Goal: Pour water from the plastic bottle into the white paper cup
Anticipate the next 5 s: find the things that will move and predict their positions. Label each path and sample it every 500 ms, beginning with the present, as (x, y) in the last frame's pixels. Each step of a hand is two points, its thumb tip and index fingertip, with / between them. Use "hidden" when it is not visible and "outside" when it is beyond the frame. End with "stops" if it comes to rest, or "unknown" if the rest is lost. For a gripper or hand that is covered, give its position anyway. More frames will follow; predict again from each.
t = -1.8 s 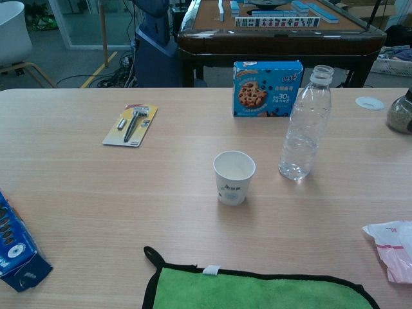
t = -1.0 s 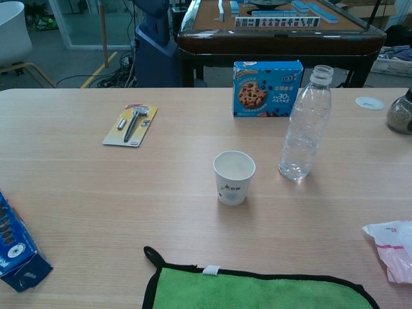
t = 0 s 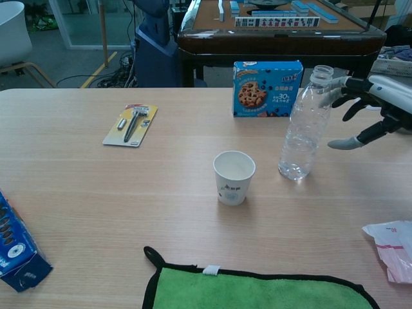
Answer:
clear plastic water bottle: (306, 126) (306, 126) (304, 126) (301, 125) (298, 123) (299, 118) (298, 118) (292, 119) (282, 121) (282, 122) (289, 123)
five-fingered robot hand: (329, 144)/(318, 91) (318, 151)/(308, 103) (298, 157)/(294, 112) (291, 155)/(290, 116) (285, 152)/(288, 117) (288, 148)/(288, 111) (295, 147)/(288, 108) (299, 143)/(280, 106) (296, 142)/(268, 107) (300, 139)/(267, 106) (311, 136)/(274, 107)

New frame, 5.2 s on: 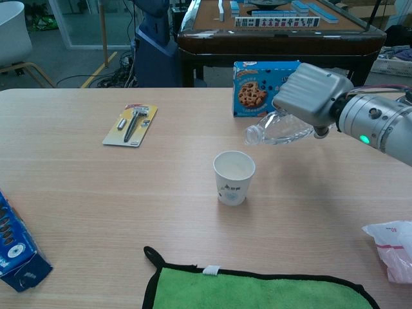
clear plastic water bottle: (292, 124) (291, 123) (291, 121) (292, 120) (294, 122) (297, 129) (317, 116) (339, 111) (339, 123) (335, 129) (335, 129)
five-fingered robot hand: (315, 136)/(277, 108) (316, 132)/(275, 107) (318, 127)/(275, 106) (320, 126)/(277, 105) (318, 132)/(279, 108) (311, 149)/(284, 115) (316, 145)/(304, 105) (326, 143)/(327, 103) (324, 154)/(328, 115) (327, 157)/(322, 109) (354, 152)/(339, 97)

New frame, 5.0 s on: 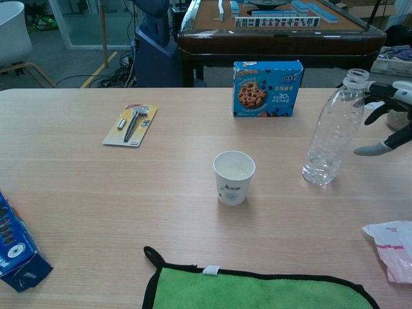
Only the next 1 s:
robot's right hand: (357, 127) outside outside

